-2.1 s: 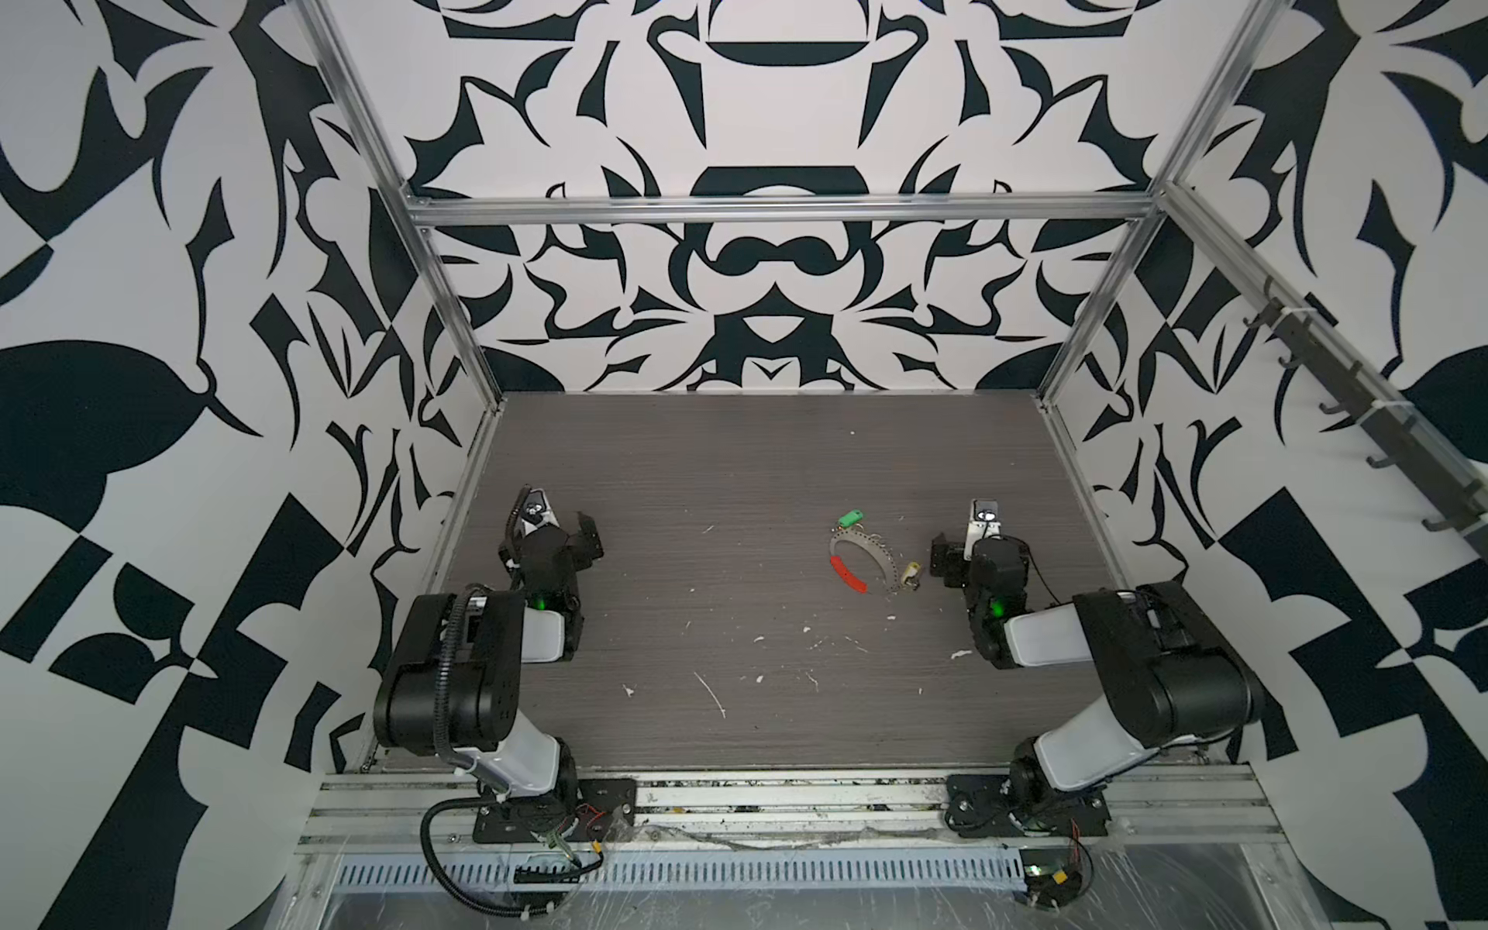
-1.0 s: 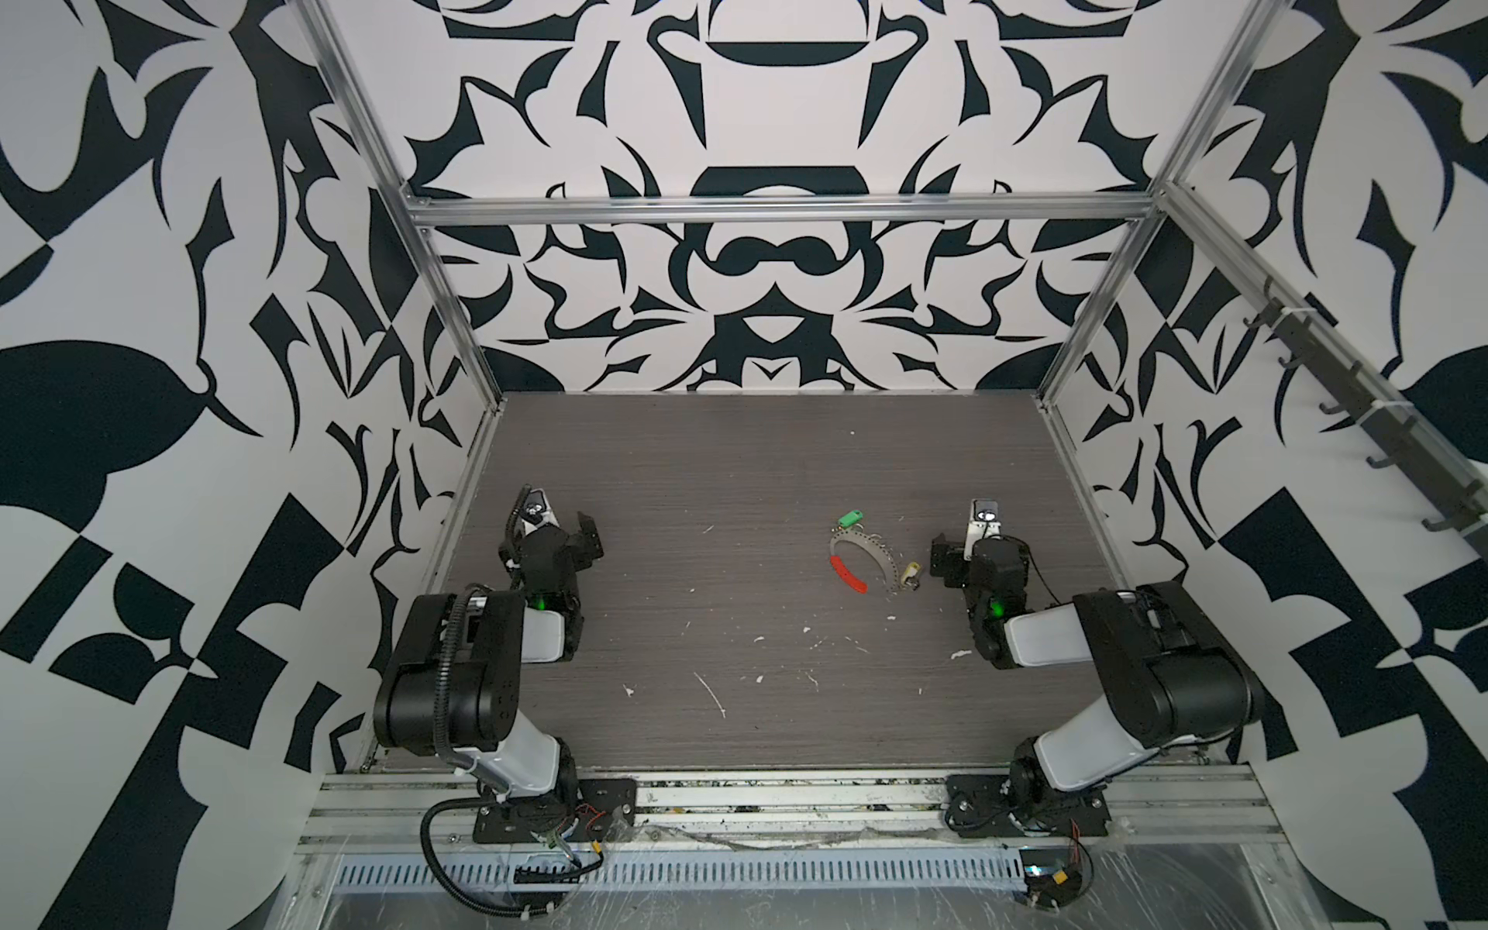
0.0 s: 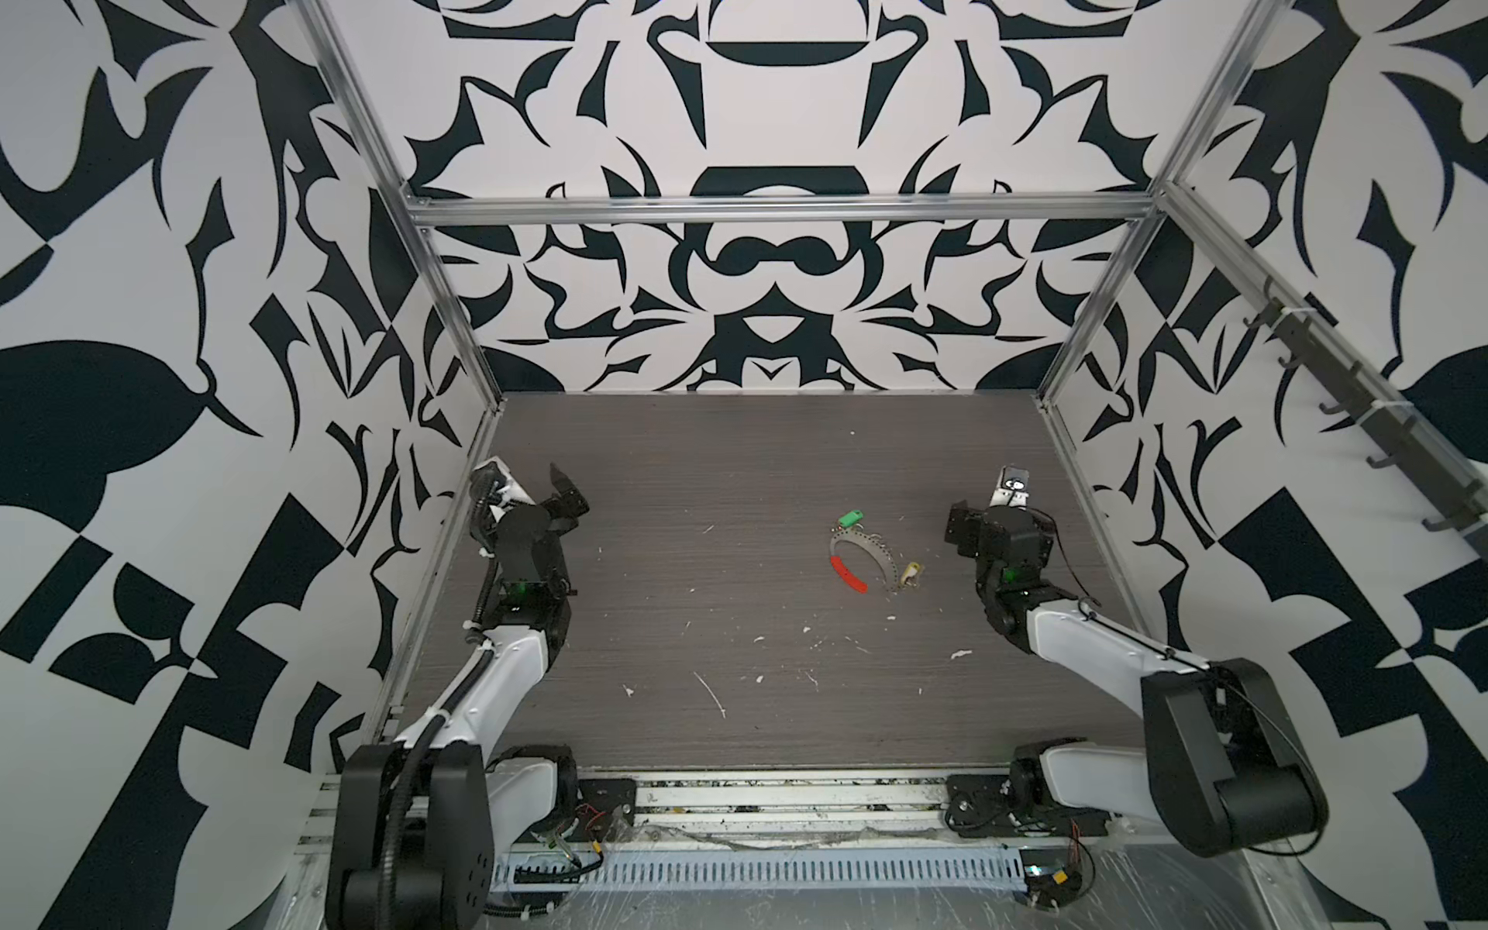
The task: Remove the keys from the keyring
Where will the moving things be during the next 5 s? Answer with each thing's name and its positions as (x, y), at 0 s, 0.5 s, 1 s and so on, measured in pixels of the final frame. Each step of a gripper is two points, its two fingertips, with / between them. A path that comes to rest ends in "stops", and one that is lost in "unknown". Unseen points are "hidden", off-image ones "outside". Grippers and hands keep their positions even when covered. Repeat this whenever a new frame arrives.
large metal keyring with red grip: (863, 560) (863, 560) (863, 560) (863, 560) (863, 560) (861, 561) (847, 562) (829, 554) (787, 551) (736, 556) (735, 558)
key with yellow cap: (909, 572) (909, 572) (909, 572) hidden (905, 577) (904, 578) (889, 584) (862, 585) (811, 598) (767, 614) (767, 614)
robot's left gripper: (493, 498)/(550, 466) (532, 516)/(559, 470) (633, 519)/(666, 488) (657, 542)/(686, 521) (661, 549)/(689, 530) (666, 550)/(694, 532) (684, 554)/(711, 537) (723, 549)/(745, 534) (752, 550)/(773, 543) (737, 543)/(760, 538) (684, 551)/(720, 540)
robot's right gripper: (966, 504)/(1028, 517) (969, 503)/(1019, 535) (877, 545)/(916, 550) (829, 559)/(860, 555) (829, 568)/(851, 562) (824, 567)/(838, 563) (820, 573)/(828, 570) (801, 552)/(808, 551) (778, 529)/(785, 528) (757, 498)/(771, 498) (757, 559)/(780, 554)

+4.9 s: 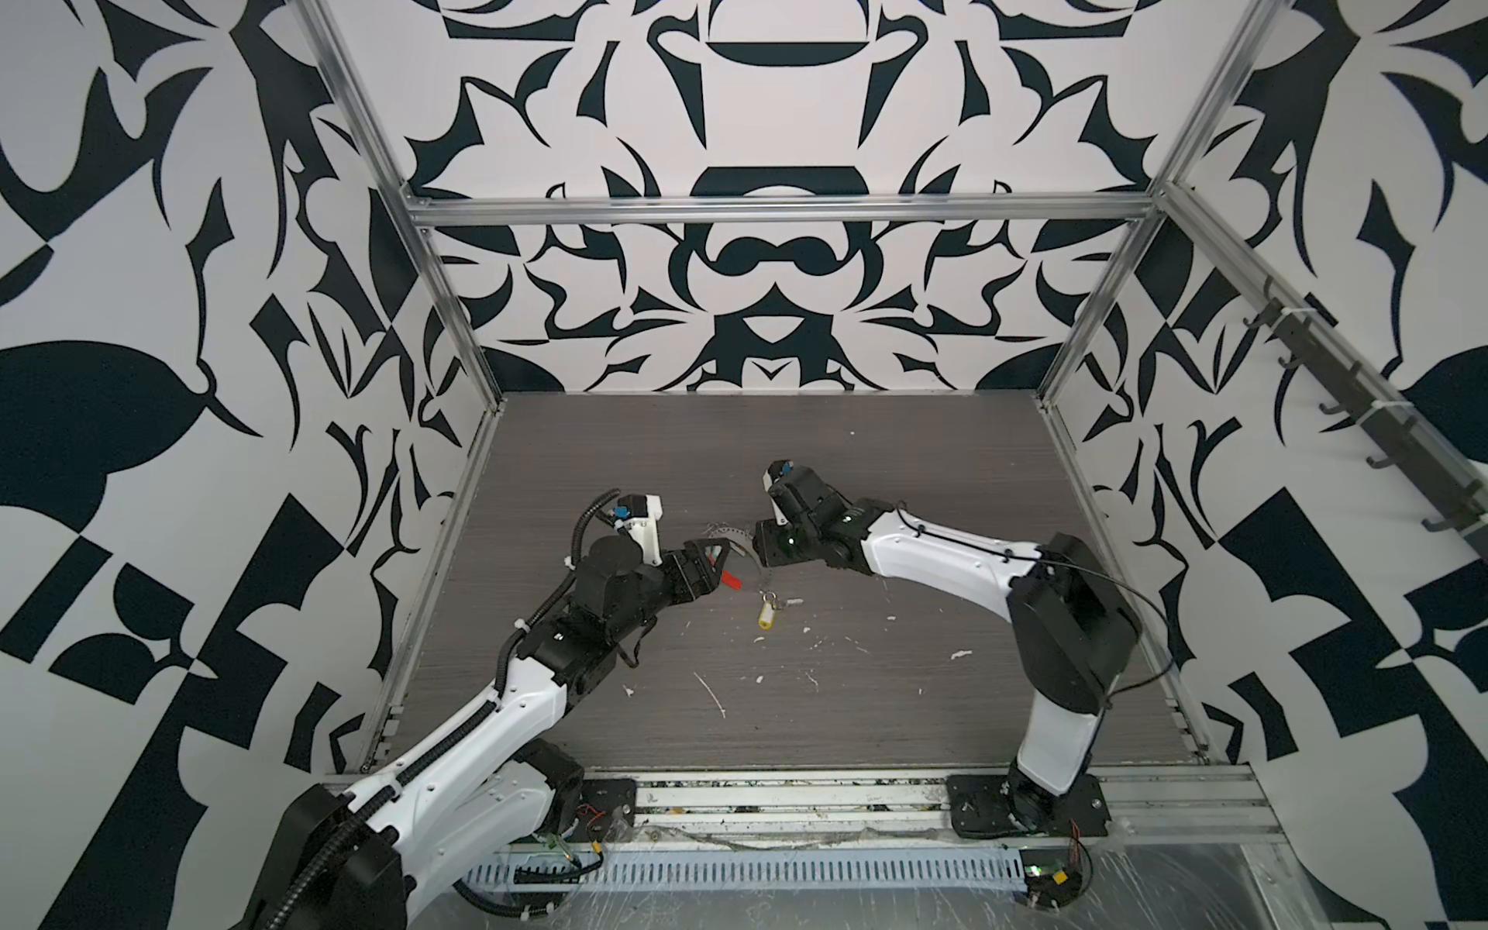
large metal keyring with red grip: (735, 558) (735, 558) (733, 557) (732, 556) (732, 556) (732, 542) (728, 535) (723, 528) (721, 516) (718, 493) (718, 491)
key with yellow cap: (767, 614) (767, 614) (764, 608) (763, 604) (763, 604) (760, 600) (761, 591) (763, 581) (754, 575) (746, 542) (746, 544)
key with green cap: hidden hidden hidden hidden hidden (718, 537) (709, 534) (700, 530) (693, 510) (684, 479) (679, 477)
robot's left gripper: (690, 546)/(725, 536) (677, 564)/(714, 551) (677, 565)/(715, 552) (679, 566)/(716, 553) (682, 567)/(719, 553) (693, 566)/(728, 554) (704, 554)/(730, 541) (720, 535)/(730, 529) (722, 512)/(724, 510) (707, 488)/(709, 487) (709, 486)/(710, 484)

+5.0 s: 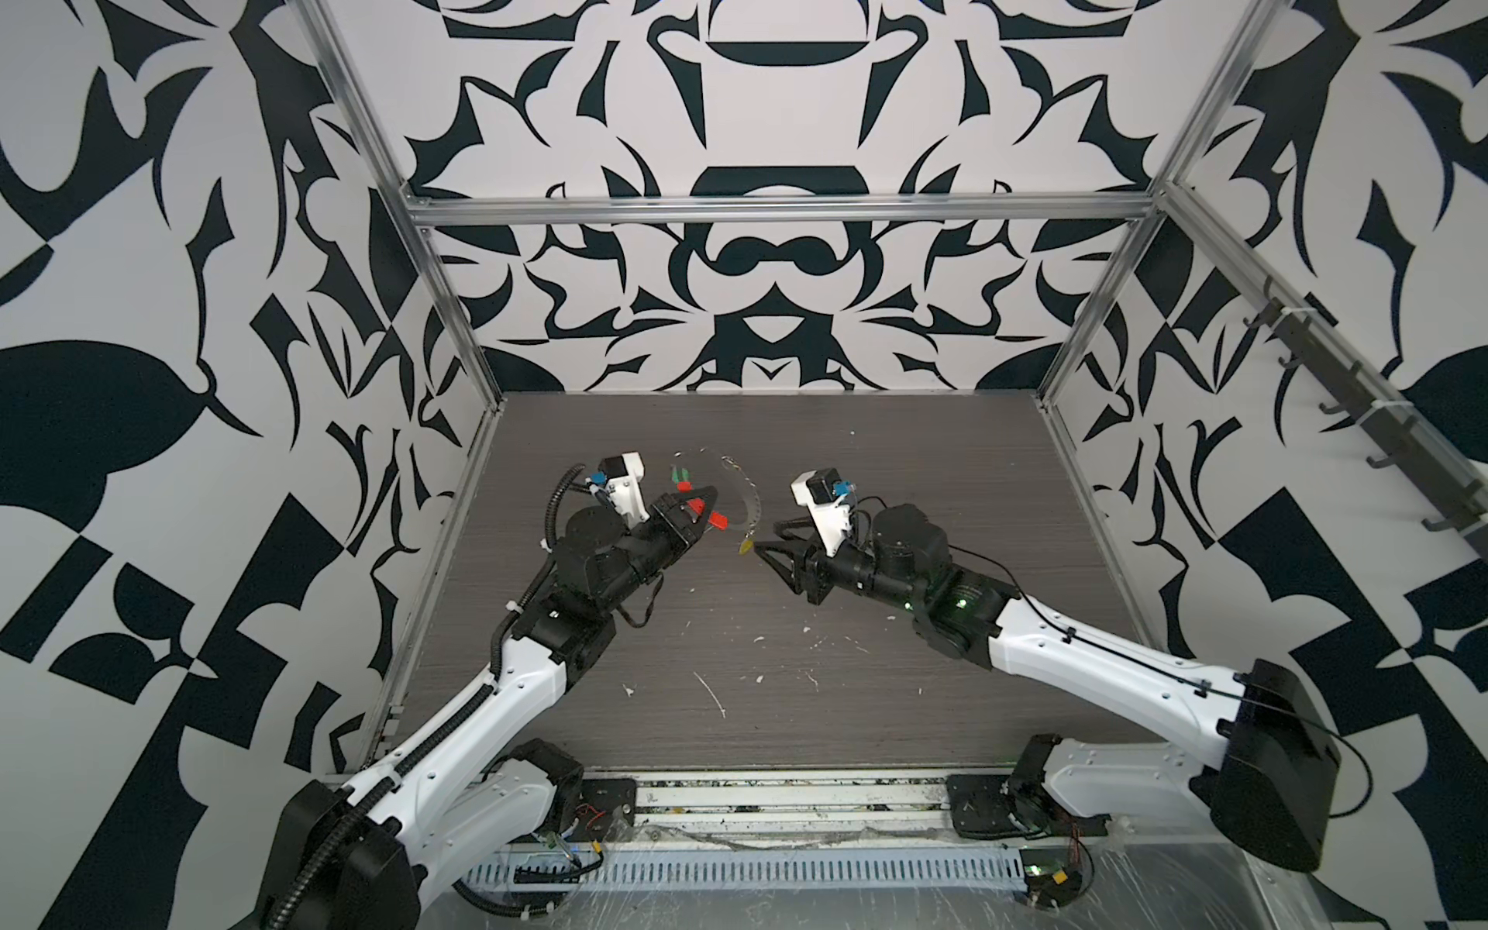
key with yellow cap: (746, 544) (751, 532) (751, 538) (751, 539) (754, 540) (755, 541) (759, 545) (764, 537) (769, 519) (766, 535) (761, 546)
key with green cap: (679, 477) (684, 465) (685, 463) (684, 465) (685, 467) (682, 467) (686, 470) (695, 479) hidden hidden (730, 495)
robot's left gripper: (709, 486)/(710, 484) (709, 471)/(710, 470) (709, 470)/(710, 468) (709, 474)/(710, 473) (709, 474)/(710, 473) (708, 475)/(709, 474) (708, 477)/(709, 475) (698, 500)/(705, 491) (685, 526)/(702, 511) (709, 515)/(723, 492) (715, 499)/(720, 488)
robot's right gripper: (755, 547)/(773, 529) (753, 547)/(769, 530) (756, 537)/(771, 521) (753, 526)/(765, 514) (755, 524)/(760, 518) (758, 523)/(758, 522) (762, 523)/(762, 523) (763, 514)/(763, 514) (775, 497)/(775, 497) (773, 509)/(773, 509) (761, 525)/(761, 524)

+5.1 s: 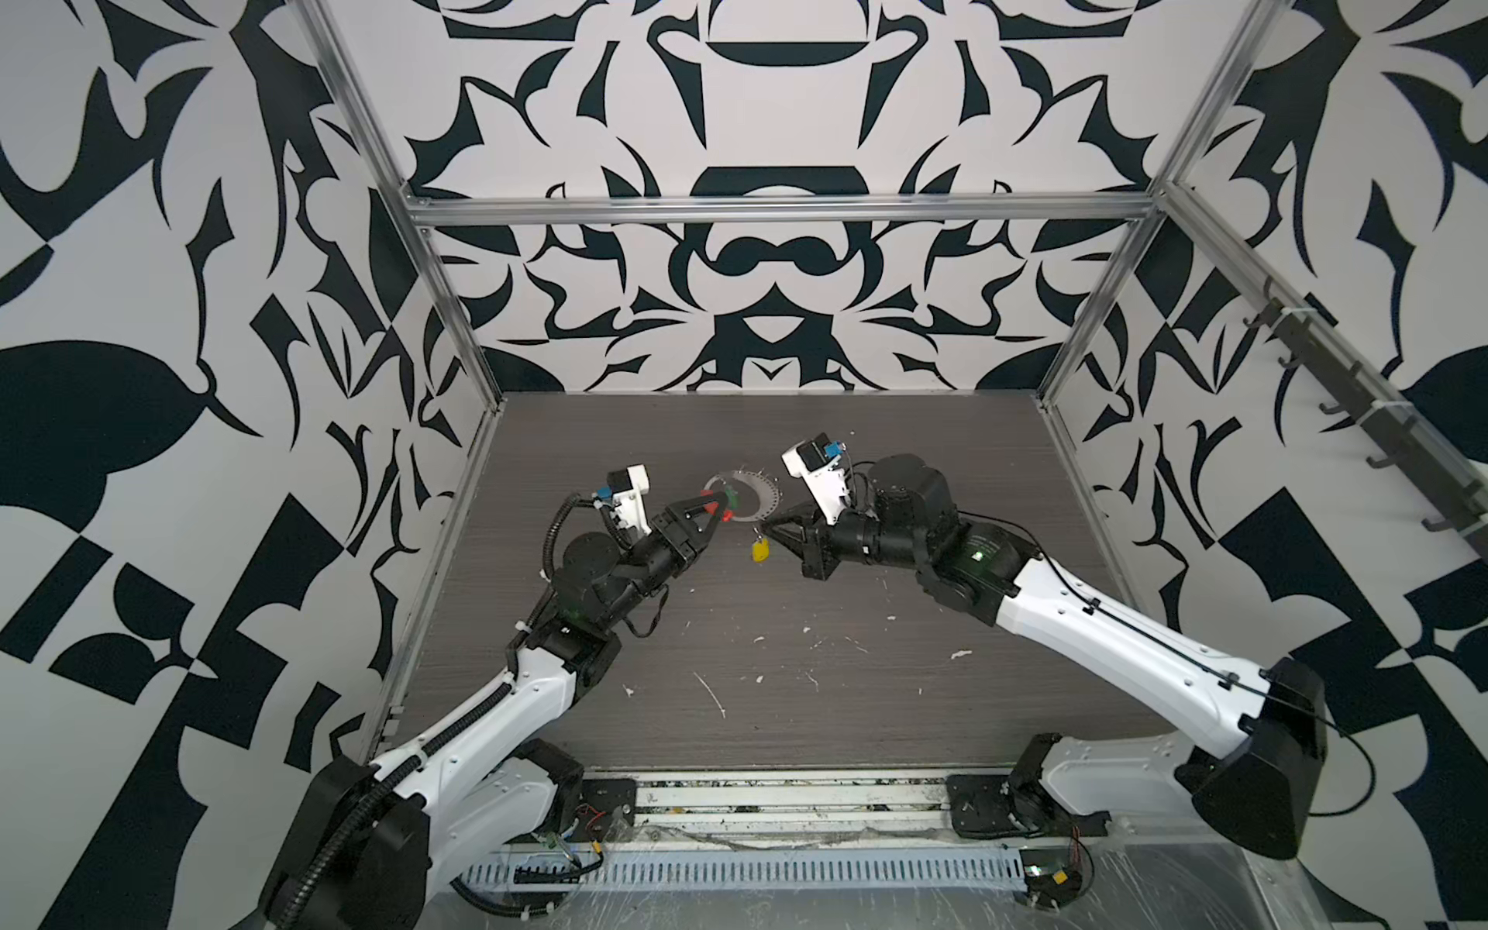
large metal keyring with red grip: (742, 495) (737, 514) (750, 544) (756, 562) (758, 572) (762, 587) (765, 579) (769, 565) (762, 578) stops
key with green cap: (730, 495) (728, 523) (733, 580) (744, 601) (760, 598) (755, 637) (762, 621) (772, 590) (761, 624) stops
robot's left gripper: (715, 498)/(719, 489) (713, 493)/(719, 482) (689, 516)/(708, 504) (720, 509)/(733, 512) (740, 512)/(746, 517) (748, 508)/(751, 512) (750, 507)/(752, 509) (752, 508)/(753, 508) (748, 510)/(748, 510) stops
robot's right gripper: (761, 527)/(761, 527) (763, 532)/(763, 532) (767, 527)/(767, 527) (767, 528)/(768, 527) (768, 533)/(768, 533) (768, 533)/(768, 533) (768, 526)/(768, 526) (764, 524)/(764, 524) (778, 524)/(781, 511) (788, 511)/(795, 496) (768, 545)/(775, 526)

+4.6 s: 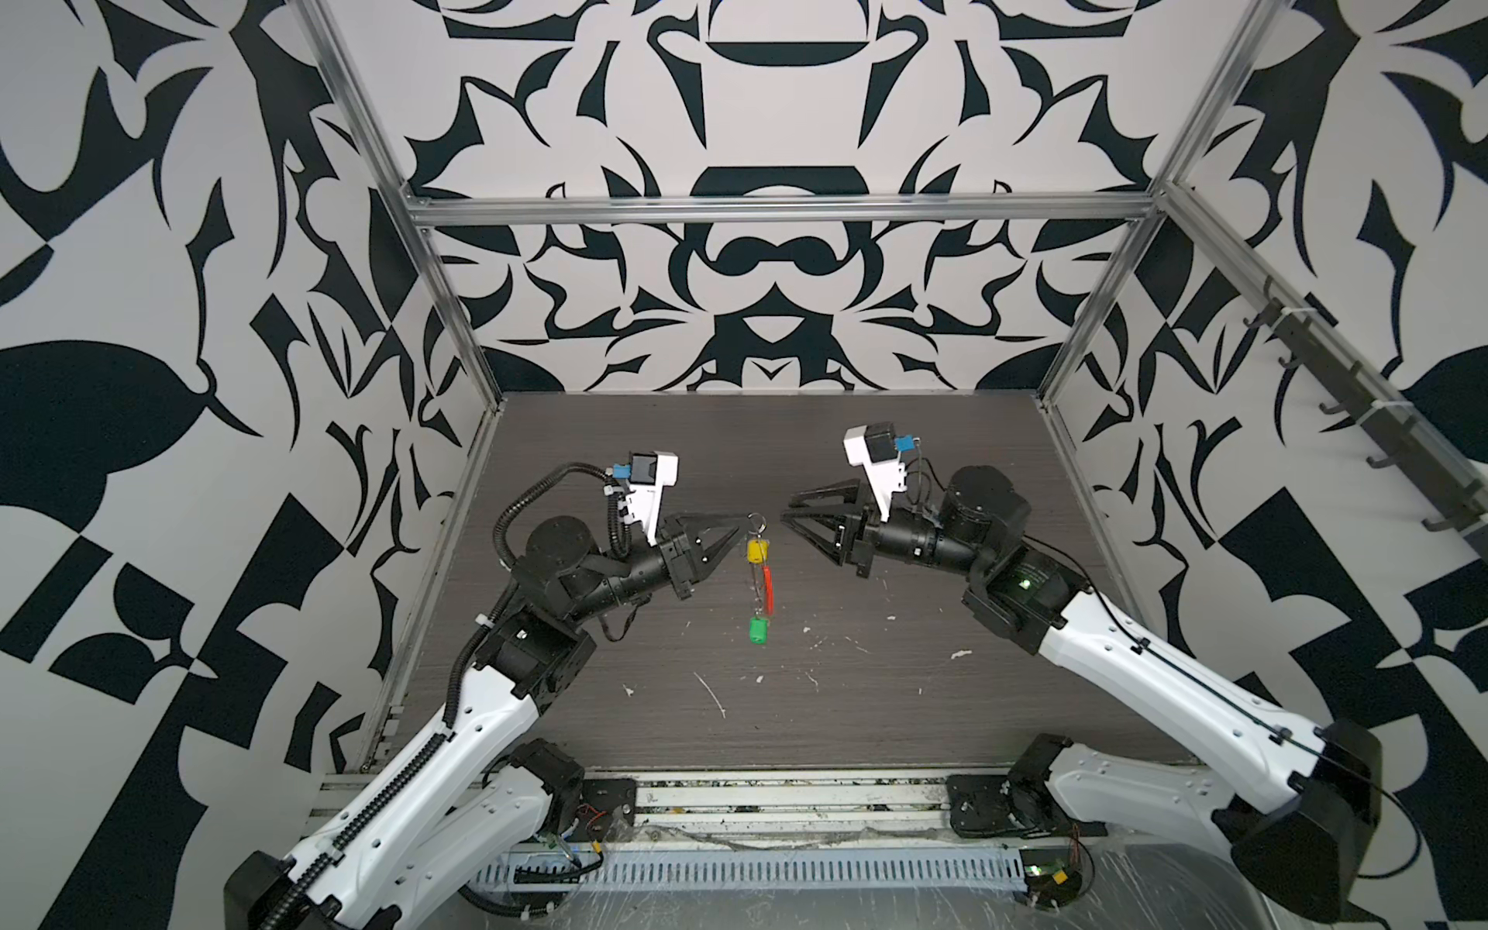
robot's right gripper: (782, 516)/(789, 501) (768, 548)/(776, 529) (771, 541)/(775, 522) (765, 540)/(763, 527) (764, 542)/(763, 538) (767, 532)/(767, 531) (768, 527)/(768, 527) (768, 527)/(769, 521) (775, 548)/(782, 525) (755, 573)/(764, 548) (752, 560)/(756, 548)

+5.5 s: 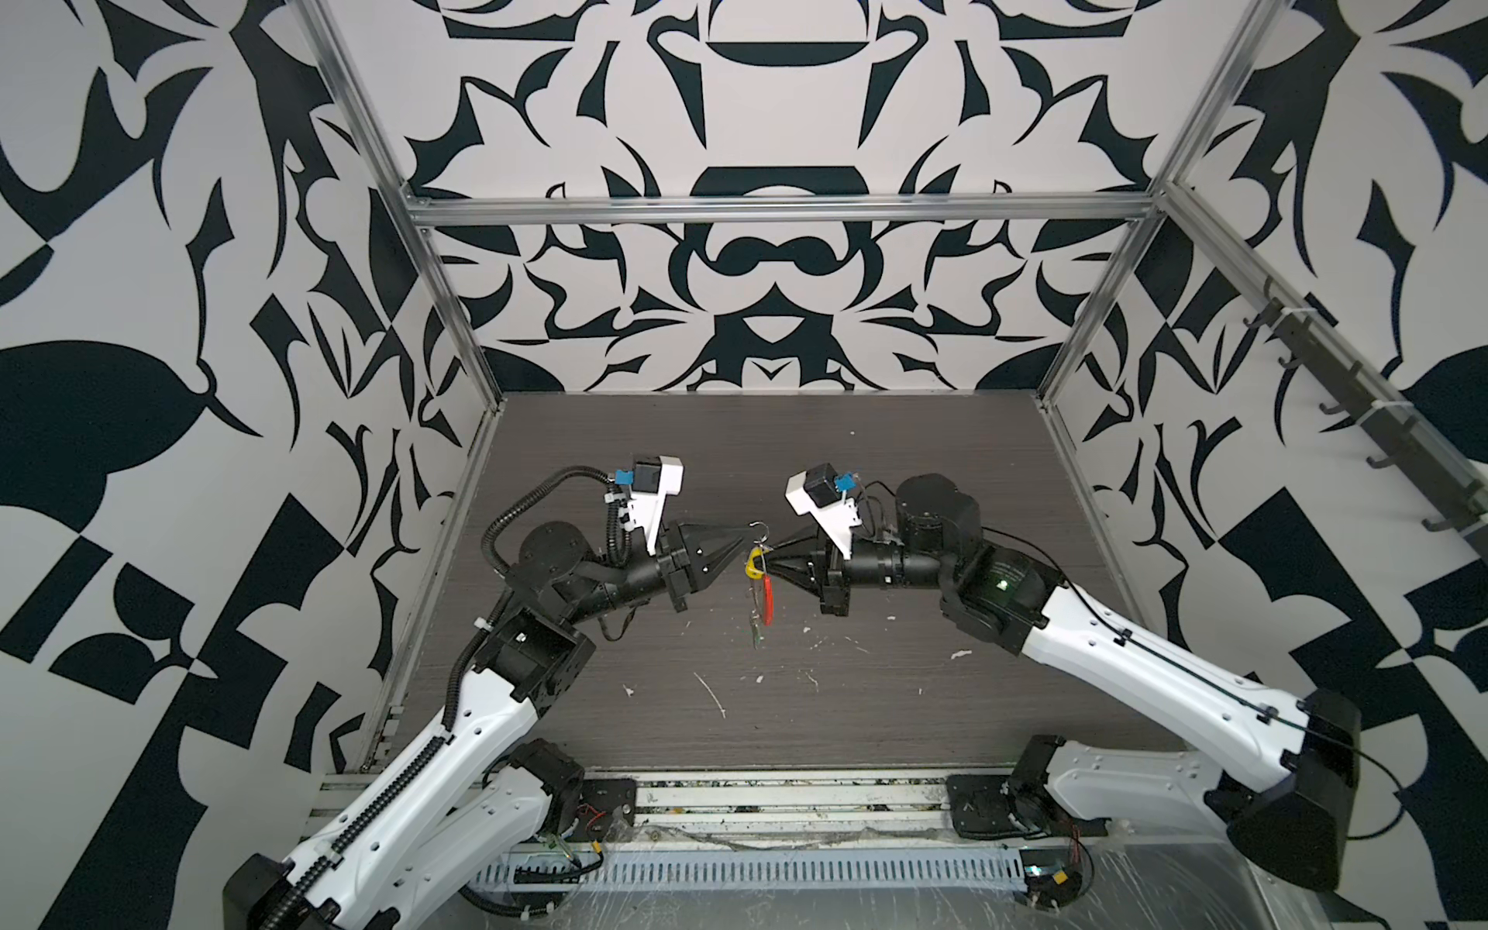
large metal keyring with red grip: (760, 588) (757, 604) (767, 611) (773, 615) (767, 601) (765, 588) (766, 579) (769, 578) (774, 577) (782, 580) (791, 582)
key with yellow cap: (756, 563) (767, 561) (770, 558) (770, 565) (764, 571) (764, 563) (765, 553) (768, 552) (771, 551) (780, 552) (789, 553)
key with green cap: (756, 642) (751, 649) (754, 647) (778, 665) (767, 642) (764, 628) (766, 620) (769, 618) (774, 617) (787, 619) (799, 622)
robot's left gripper: (747, 520)/(747, 520) (750, 538)/(750, 538) (754, 552)/(754, 552) (757, 554)/(757, 554) (750, 534)/(750, 534) (745, 519)/(745, 519) (746, 518)/(746, 518) (750, 519)/(751, 520) (754, 516)/(754, 516) (755, 516)/(755, 516) (745, 500)/(759, 517)
robot's right gripper: (755, 562)/(755, 560) (768, 564)/(768, 562) (773, 554)/(773, 552) (772, 563)/(772, 561) (766, 573)/(766, 571) (775, 569)/(779, 554) (782, 518)/(789, 493) (775, 512)/(774, 496) (773, 523)/(772, 512) (768, 530)/(768, 527) (782, 536)/(782, 536)

